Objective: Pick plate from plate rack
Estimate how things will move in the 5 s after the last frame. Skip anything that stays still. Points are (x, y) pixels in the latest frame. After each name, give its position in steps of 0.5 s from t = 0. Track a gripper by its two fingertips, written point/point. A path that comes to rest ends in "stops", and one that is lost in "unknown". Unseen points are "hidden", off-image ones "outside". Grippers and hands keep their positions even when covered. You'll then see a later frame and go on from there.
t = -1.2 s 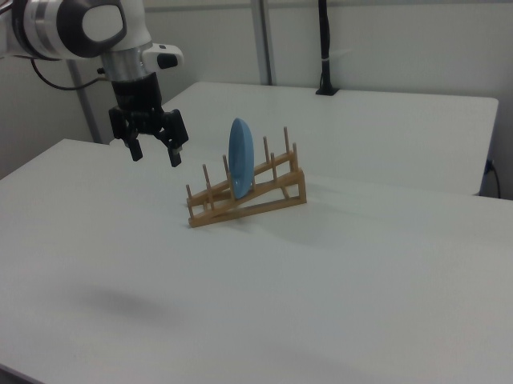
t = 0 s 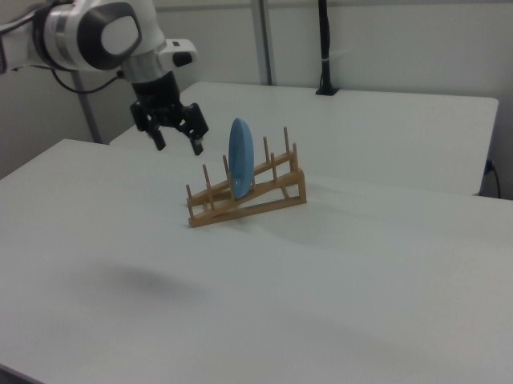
blue plate: (241, 158) (241, 158) (241, 158) (241, 154) (240, 140) (237, 128) (191, 172) (146, 216) (127, 239) (123, 251) (119, 262)
gripper: (199, 152)/(165, 148) (233, 129)/(203, 125) (251, 123)/(227, 125) (254, 132)/(245, 135) (251, 130)/(249, 131) (253, 107)/(252, 108) (228, 131)/(226, 131) (184, 194)/(182, 194) (162, 238)/(160, 238) (169, 248)/(153, 249) (180, 200)/(144, 200)

